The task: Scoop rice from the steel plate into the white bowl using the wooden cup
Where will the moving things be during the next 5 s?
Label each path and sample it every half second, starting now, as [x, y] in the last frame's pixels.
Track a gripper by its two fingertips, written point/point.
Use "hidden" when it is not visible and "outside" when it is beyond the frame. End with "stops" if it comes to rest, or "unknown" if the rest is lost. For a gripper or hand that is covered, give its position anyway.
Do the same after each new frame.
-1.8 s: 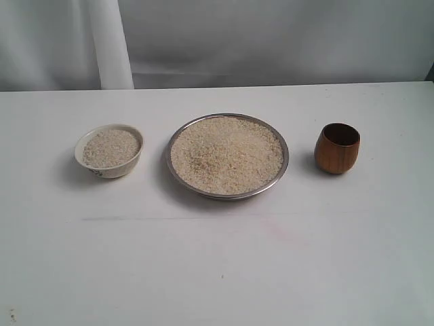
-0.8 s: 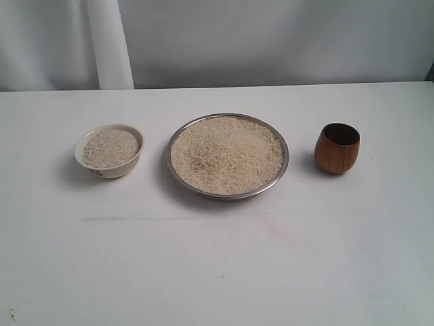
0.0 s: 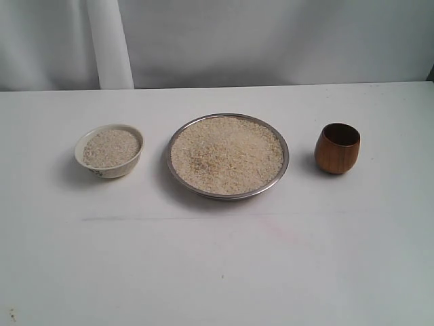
robot's right gripper: outside outside outside outside [378, 98]/[378, 98] [372, 101]/[376, 100] [341, 118]/[406, 101] [345, 148]/[410, 132] [330, 139]/[390, 122] [314, 158]/[367, 142] [309, 150]/[359, 137]

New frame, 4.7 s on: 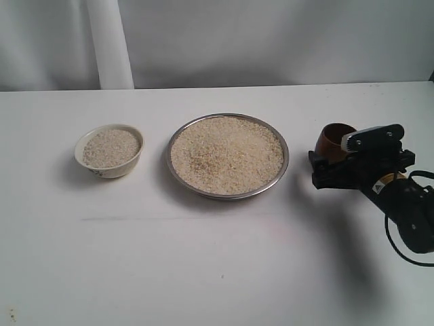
brown wooden cup: [337, 148] [340, 146] [343, 144] [344, 142] [340, 142] [333, 131] [301, 74] [277, 78] [269, 113] [263, 140] [250, 144]
robot's right gripper: [313, 156]/[365, 142] [307, 150]/[357, 137] [320, 151]/[370, 139] [311, 146]/[357, 133] [314, 145]/[348, 136] [309, 139]/[342, 126] [285, 70]/[314, 31] [289, 104]/[283, 60] [296, 128]/[276, 93] [278, 154]/[260, 121] [252, 167]/[240, 133]

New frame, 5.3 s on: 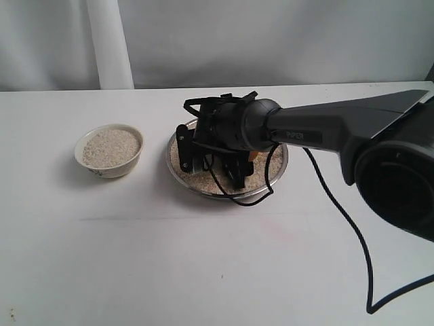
brown wooden cup: [241, 145] [241, 142] [240, 145] [227, 107] [204, 96] [175, 104] [146, 112] [137, 111] [135, 108] [129, 103] [124, 97]
robot's right gripper: [242, 168]/[237, 132] [239, 168]/[244, 132] [229, 166]/[244, 134] [216, 126]/[239, 96] [172, 84]/[198, 51] [128, 100]/[146, 62] [136, 124]/[139, 84] [140, 116]/[126, 77] [143, 119]/[123, 84] [141, 113]/[114, 82] [137, 106]/[106, 76]

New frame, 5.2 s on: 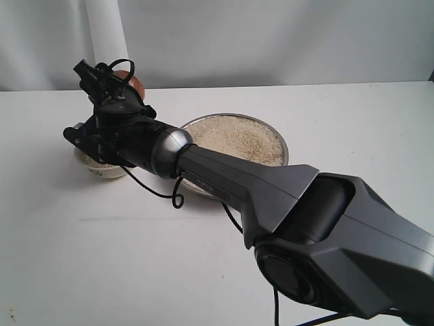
brown wooden cup: [123, 94] [119, 87] [110, 67] [117, 81] [132, 79] [200, 89] [255, 100] [253, 116] [250, 129] [242, 136] [232, 140]
robot's right gripper: [134, 101]/[102, 73] [132, 94]/[97, 67] [122, 77]/[86, 47] [132, 92]/[95, 66] [127, 94]/[111, 49] [223, 100]/[225, 59] [266, 124]/[254, 89] [270, 137]/[254, 106] [263, 146]/[248, 116] [252, 161]/[239, 130] [237, 168]/[229, 135]

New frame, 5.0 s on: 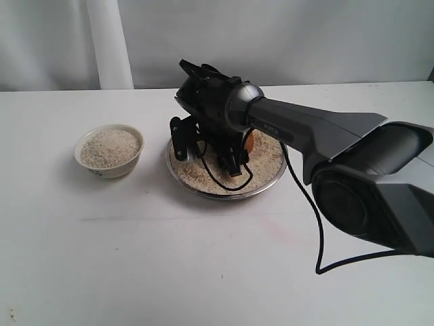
brown wooden cup: [232, 140] [229, 141] [229, 144] [225, 143] [222, 143] [221, 142] [225, 145] [224, 142] [198, 120] [166, 104] [134, 92]
steel plate of rice: [227, 156] [227, 156] [227, 156] [225, 156] [224, 156] [222, 156] [220, 155] stops
robot's right gripper: [237, 168]/[229, 135] [228, 174]/[229, 142] [222, 175]/[230, 145] [216, 173]/[227, 147] [210, 170]/[223, 145] [202, 168]/[216, 144] [213, 168]/[229, 141] [218, 165]/[240, 138] [189, 132]/[214, 103] [139, 112]/[167, 79] [119, 115]/[148, 81]

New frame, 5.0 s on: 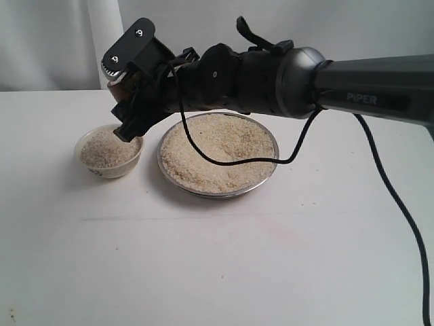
brown wooden cup: [134, 92] [136, 97] [138, 98] [157, 104] [141, 111] [139, 108] [136, 106] [133, 103] [126, 96] [119, 89] [114, 84]
robot's right gripper: [119, 115]/[148, 81] [125, 117]/[153, 84] [124, 109]/[148, 73] [150, 112]/[163, 71] [141, 124]/[138, 83] [145, 124]/[132, 85] [148, 123]/[128, 86] [143, 112]/[118, 78] [140, 105]/[110, 74] [127, 95]/[91, 68] [127, 89]/[89, 64]

